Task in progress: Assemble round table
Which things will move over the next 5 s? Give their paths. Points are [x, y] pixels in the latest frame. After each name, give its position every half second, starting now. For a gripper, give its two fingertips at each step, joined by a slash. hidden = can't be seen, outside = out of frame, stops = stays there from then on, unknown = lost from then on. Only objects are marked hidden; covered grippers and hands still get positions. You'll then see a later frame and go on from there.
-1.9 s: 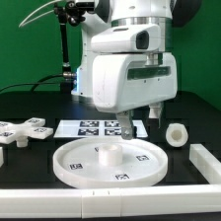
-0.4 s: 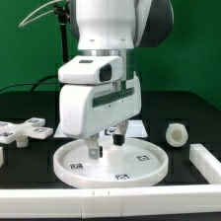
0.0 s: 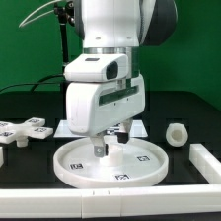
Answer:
white round tabletop: [111, 163] [111, 163] [112, 163] [117, 165] [122, 167] [131, 168] [141, 170] [143, 170] stops
gripper: [103, 154]/[121, 143] [102, 158]/[119, 146] [105, 159]/[119, 149] [107, 158]/[117, 150] [116, 163]/[126, 154] [137, 167]/[146, 159] [138, 168]/[146, 159] [128, 158]/[144, 145] [138, 127]/[159, 120] [137, 127]/[160, 121] [143, 127]/[177, 123]

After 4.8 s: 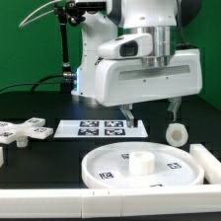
white cylindrical table leg: [176, 134] [176, 134] [176, 134] [176, 134] [176, 134] [176, 134] [176, 134] [175, 134] [174, 134] [171, 123] [173, 121]
gripper: [138, 127]/[170, 122] [145, 126]/[180, 124] [154, 125]/[187, 126] [159, 126]/[192, 126] [156, 130]/[190, 129] [156, 130]/[189, 128] [158, 133]/[191, 133] [160, 139]/[192, 138] [164, 141]/[185, 140] [161, 130]/[182, 128] [163, 126]/[185, 123]

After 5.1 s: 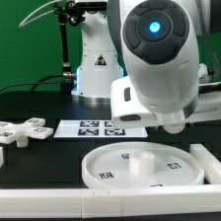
white cylindrical table leg: [173, 121] [169, 99] [169, 103] [170, 107] [163, 108] [156, 111] [151, 116] [148, 122] [147, 127] [147, 131] [143, 133]
gripper: [163, 127]/[186, 124] [158, 104]/[182, 100] [160, 106]/[185, 102] [156, 100]/[183, 96] [159, 102]/[184, 100] [150, 98]/[175, 95] [147, 100]/[171, 99] [133, 108]/[157, 107] [138, 112]/[162, 111] [138, 116]/[162, 116] [135, 119]/[159, 118]

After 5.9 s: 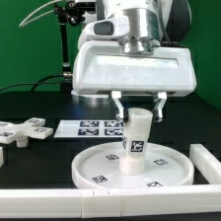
white round tabletop: [133, 170] [126, 170] [126, 170] [126, 170] [126, 170] [126, 170] [126, 170] [126, 170] [127, 170] [133, 170] [138, 170]
white cylindrical table leg: [137, 136] [131, 136] [132, 136] [132, 136] [132, 136] [132, 136] [132, 136] [131, 136] [131, 136] [134, 136] [137, 136]
gripper: [129, 121]/[153, 121] [119, 122]/[146, 122] [115, 111]/[154, 111] [114, 106]/[153, 105] [118, 114]/[156, 110] [123, 122]/[160, 114] [119, 124]/[155, 115] [119, 125]/[149, 118] [123, 124]/[145, 119] [124, 124]/[149, 121] [127, 122]/[154, 121]

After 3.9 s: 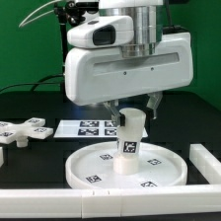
white round tabletop: [126, 170] [132, 170] [137, 170] [143, 170] stops
white cylindrical table leg: [130, 136] [133, 136] [137, 136] [140, 136] [142, 136] [144, 136] stops
gripper: [123, 125]/[145, 119] [123, 124]/[148, 120] [128, 123]/[154, 121] [126, 121]/[149, 122] [130, 119]/[145, 121] [137, 118]/[144, 122] [142, 118]/[143, 123] [141, 116]/[149, 124] [136, 118]/[162, 121] [133, 120]/[173, 118] [129, 123]/[171, 117]

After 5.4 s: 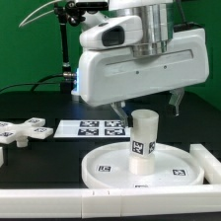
white cylindrical table leg: [144, 137] [144, 137] [144, 137] [144, 137] [144, 137] [143, 137] [139, 137] [138, 137] [138, 138] stops
gripper: [131, 126]/[168, 116] [132, 128]/[160, 116] [141, 132]/[153, 119] [153, 135]/[148, 121] [154, 135]/[144, 122] [150, 133]/[143, 124] [140, 134]/[140, 124] [133, 134]/[142, 125] [128, 133]/[148, 126] [128, 132]/[152, 128] [127, 131]/[153, 130]

